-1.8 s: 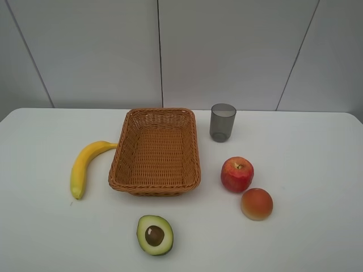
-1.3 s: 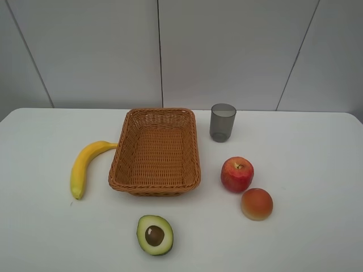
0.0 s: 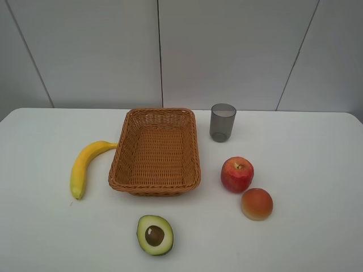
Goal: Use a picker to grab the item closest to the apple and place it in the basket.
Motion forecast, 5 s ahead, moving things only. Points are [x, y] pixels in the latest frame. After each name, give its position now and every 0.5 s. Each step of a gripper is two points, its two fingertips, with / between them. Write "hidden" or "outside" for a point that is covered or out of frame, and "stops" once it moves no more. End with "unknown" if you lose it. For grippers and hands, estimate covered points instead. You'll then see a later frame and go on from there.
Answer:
black robot gripper: outside [353, 148]/[356, 150] [296, 168]/[299, 168] [261, 187]/[274, 182] [251, 198]/[271, 191] [243, 207]/[269, 197] [239, 212]/[270, 201] [238, 214]/[270, 203] [241, 215]/[271, 203] [244, 215]/[271, 202] [245, 211]/[273, 199]

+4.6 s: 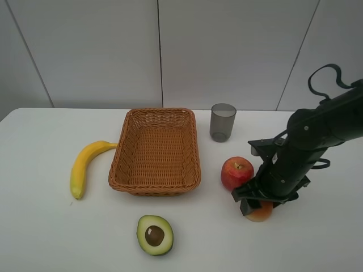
round orange-brown bun: [258, 205] [260, 201] [269, 183] [256, 155] [216, 116] [179, 113] [170, 124] [165, 141] [164, 144] stops
black robot gripper: [244, 215]/[271, 202] [246, 210]/[273, 198] [253, 191]/[281, 180] [240, 163]/[268, 153] [201, 124]/[228, 113] [166, 120]/[190, 111] [159, 132]/[181, 123] [154, 149]/[176, 139] [153, 151]/[174, 141] stops

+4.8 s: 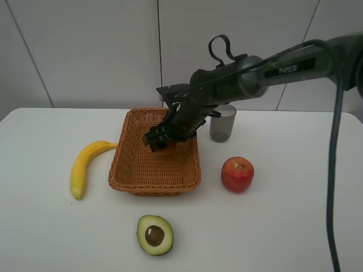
black robot gripper: [153, 151]/[174, 142] [149, 151]/[175, 141] [145, 151]/[176, 140] [141, 148]/[174, 137] [149, 137]/[178, 125] [192, 132]/[206, 123] [263, 157]/[268, 156] [354, 211]/[358, 213] outside outside outside

